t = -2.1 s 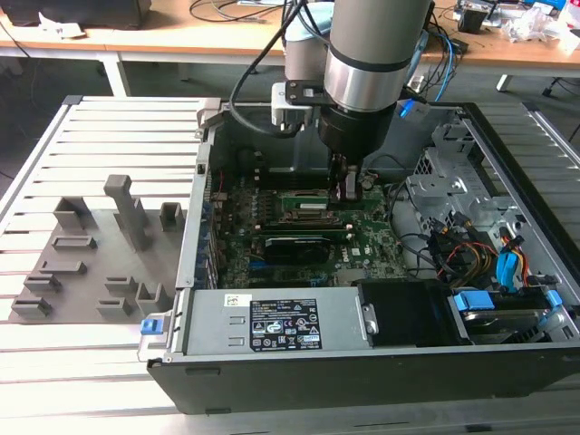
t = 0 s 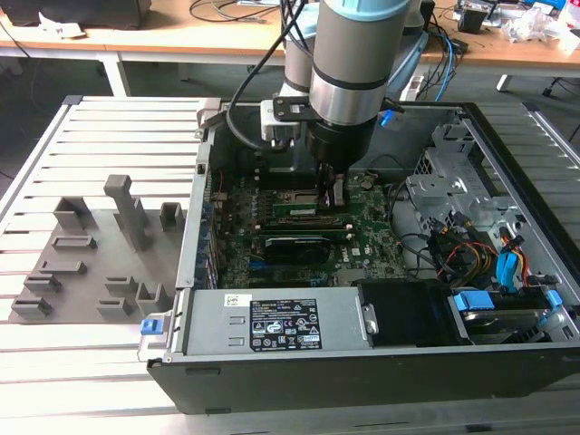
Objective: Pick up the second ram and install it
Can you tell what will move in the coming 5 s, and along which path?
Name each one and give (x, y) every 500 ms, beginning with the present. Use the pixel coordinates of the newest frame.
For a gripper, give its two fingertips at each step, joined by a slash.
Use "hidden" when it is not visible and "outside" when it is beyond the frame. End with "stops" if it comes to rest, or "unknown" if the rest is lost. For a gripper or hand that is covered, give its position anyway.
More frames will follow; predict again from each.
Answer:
green RAM stick: (315, 210) (309, 214) (308, 215) (306, 217) (303, 219) stops
black robot gripper: (325, 208)/(325, 203) (317, 212)/(317, 207) (315, 213)/(315, 208) (312, 215)/(312, 210) (308, 217)/(308, 212) (307, 220)/(307, 214) stops

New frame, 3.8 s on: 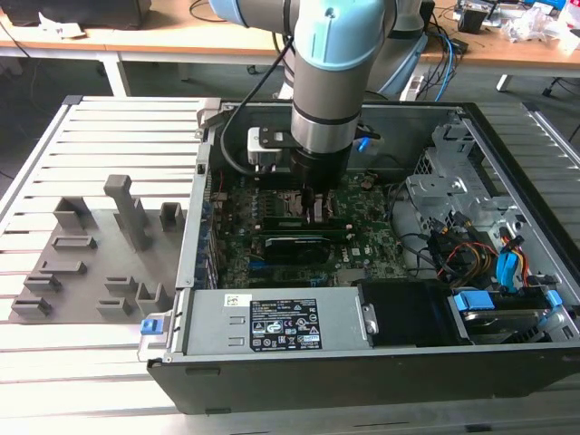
black robot gripper: (309, 221)/(309, 216) (309, 222)/(309, 217) (309, 223)/(309, 217) (310, 223)/(310, 217) (310, 223)/(310, 217) (310, 223)/(310, 218) (310, 224)/(310, 219) (310, 223)/(310, 215) (311, 219)/(311, 209) (312, 215)/(312, 202) (313, 212)/(313, 197)

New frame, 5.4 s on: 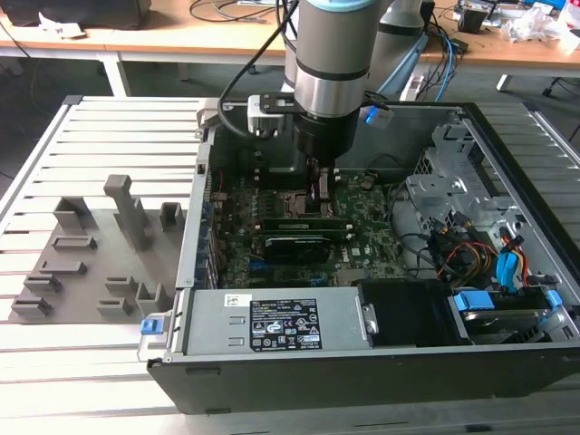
black robot gripper: (313, 212)/(313, 198) (323, 212)/(323, 203) (332, 215)/(332, 209) (341, 220)/(341, 215) (329, 218)/(329, 213) (313, 217)/(313, 211) (287, 219)/(287, 213) (274, 222)/(274, 217) (282, 220)/(282, 214) (290, 215)/(290, 210) (299, 207)/(299, 202)

